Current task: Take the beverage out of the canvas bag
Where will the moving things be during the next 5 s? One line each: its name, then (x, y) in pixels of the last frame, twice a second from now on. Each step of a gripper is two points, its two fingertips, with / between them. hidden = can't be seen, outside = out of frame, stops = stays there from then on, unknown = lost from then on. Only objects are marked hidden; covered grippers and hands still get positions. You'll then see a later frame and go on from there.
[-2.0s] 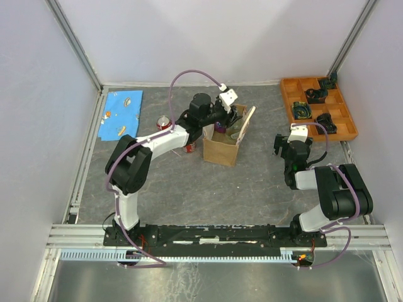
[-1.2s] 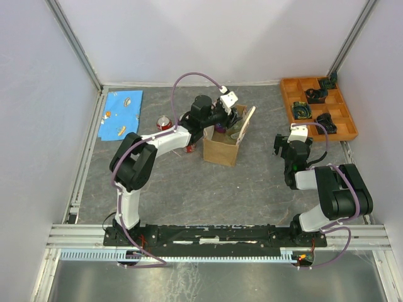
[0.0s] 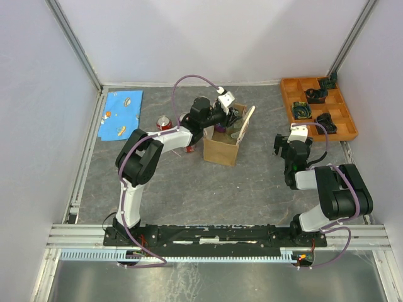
clear glass bottle: (236, 126) (237, 118) (224, 100) (191, 102) (163, 134) (162, 145) (165, 143) stops
robot's left gripper: (238, 111)/(241, 115) (240, 99)/(244, 104) (231, 78)/(236, 83) (188, 72)/(195, 77) (152, 112)/(159, 114) (158, 130)/(164, 132) (161, 127)/(167, 129) (162, 130)/(168, 132) (159, 126)/(172, 129) (156, 97)/(176, 103) (218, 72)/(229, 87)

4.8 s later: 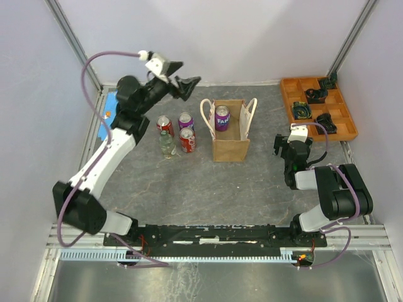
purple Fanta can: (222, 118) (222, 118) (222, 118) (222, 118) (222, 118) (222, 119) (222, 120) (224, 121) (231, 114) (229, 100) (207, 108)
robot's left gripper: (185, 64)/(201, 78) (238, 91)/(248, 105) (226, 98)/(238, 108) (219, 102)/(232, 112) (218, 108)/(231, 118) (219, 111)/(231, 121) (220, 112)/(231, 121) (220, 111)/(231, 121) (227, 106)/(238, 115) (228, 87)/(240, 98) (191, 78)/(207, 90)

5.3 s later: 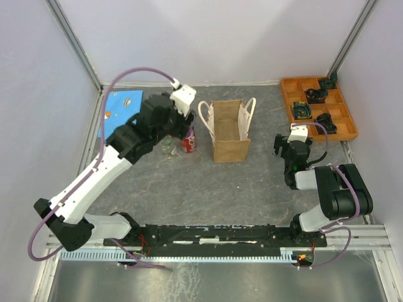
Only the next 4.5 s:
purple Fanta can: (183, 128) (178, 159) hidden (184, 160) stops
robot's left gripper: (174, 112)/(190, 122) (174, 144)/(188, 153) (179, 146)/(192, 154) (178, 151)/(191, 158) (175, 149)/(193, 158) (155, 116)/(178, 121) (87, 126)/(109, 116) (96, 142)/(115, 132) stops

